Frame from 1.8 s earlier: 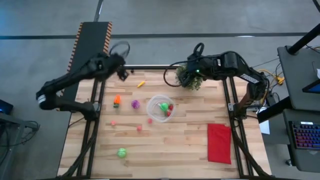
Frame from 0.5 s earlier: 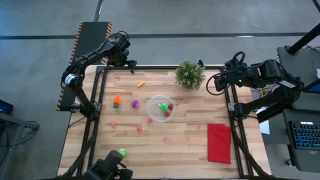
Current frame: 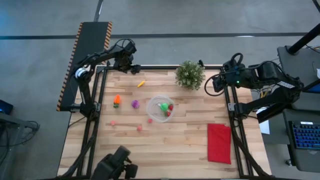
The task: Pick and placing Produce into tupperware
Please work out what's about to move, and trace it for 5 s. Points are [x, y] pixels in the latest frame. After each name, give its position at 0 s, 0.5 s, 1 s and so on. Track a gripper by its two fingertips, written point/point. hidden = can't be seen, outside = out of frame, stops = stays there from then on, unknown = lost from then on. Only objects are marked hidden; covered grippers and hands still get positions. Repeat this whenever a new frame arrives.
dark toy berry: [132, 71] [132, 71] [132, 71] [132, 71] [132, 71] [132, 71] [132, 71] hidden hidden hidden [156, 102]
robot's left gripper: [128, 72]/[135, 74] [131, 72]/[136, 72] [130, 70]/[135, 70] [130, 69]/[134, 69] [130, 70]/[135, 71] [131, 71]/[134, 71] [134, 73]/[136, 73] [143, 76]/[143, 78] [156, 93]/[156, 95] [160, 97]/[159, 100] [157, 87]/[157, 94]

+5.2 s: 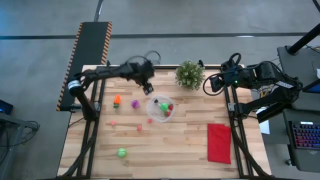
yellow toy corn: [141, 84] [141, 84] [141, 84] [141, 84] hidden hidden hidden hidden [159, 103] stops
robot's left gripper: [147, 80]/[150, 85] [139, 80]/[142, 83] [141, 81]/[144, 84] [142, 83]/[144, 85] [142, 82]/[142, 82] [147, 85]/[147, 85] [159, 98]/[160, 99] [155, 94]/[158, 98] [132, 96]/[136, 100] [131, 98]/[135, 102] [135, 98]/[140, 102]

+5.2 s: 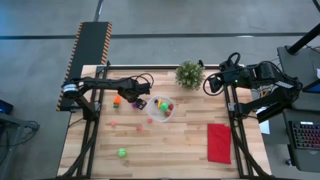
purple striped toy onion: [135, 104] [137, 104] [138, 104] [139, 104] [139, 102] hidden hidden [154, 107] stops
robot's left gripper: [133, 100]/[139, 104] [134, 102]/[140, 106] [137, 102]/[142, 106] [138, 102]/[143, 105] [137, 101]/[142, 104] [149, 94]/[153, 98] [152, 101]/[156, 106] [152, 101]/[157, 108] [125, 95]/[133, 102] [116, 98]/[124, 102] [112, 100]/[121, 102]

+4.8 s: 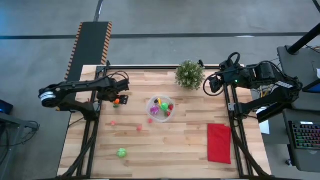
orange toy carrots: [117, 101] [117, 101] [117, 101] [117, 101] [130, 98] [147, 99] [157, 101] [159, 102] stops
robot's left gripper: [113, 100]/[122, 102] [114, 101]/[123, 102] [116, 101]/[122, 103] [117, 100]/[122, 101] [128, 98]/[132, 100] [148, 97]/[151, 100] [159, 100]/[161, 104] [159, 100]/[161, 104] [160, 98]/[163, 104] [158, 93]/[160, 101] [146, 98]/[152, 104]

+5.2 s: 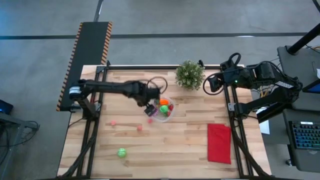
light green toy cabbage: [122, 153] [122, 153] [122, 153] [122, 154] [122, 154] [122, 153] [122, 152] [122, 152] [122, 152] hidden [157, 111]
robot's left gripper: [145, 102]/[150, 109] [131, 120]/[138, 126] [122, 145]/[121, 156] [121, 151]/[120, 161] [121, 151]/[121, 161] [122, 149]/[122, 160] [122, 150]/[121, 160] [122, 150]/[122, 159] [123, 152]/[122, 159] [136, 127]/[135, 135] [162, 107]/[162, 114]

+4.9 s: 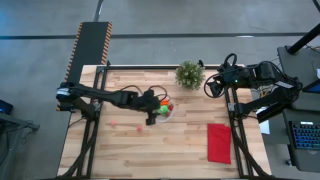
light green toy cabbage: [155, 110] [162, 114] stops
robot's left gripper: [160, 106]/[160, 113] [163, 110]/[165, 117] [148, 109]/[149, 119] [121, 114]/[123, 123] [113, 117]/[115, 125] [114, 120]/[115, 126] [113, 120]/[115, 127] [118, 122]/[118, 125] [138, 118]/[138, 121] [151, 104]/[152, 107] [155, 102]/[156, 106]

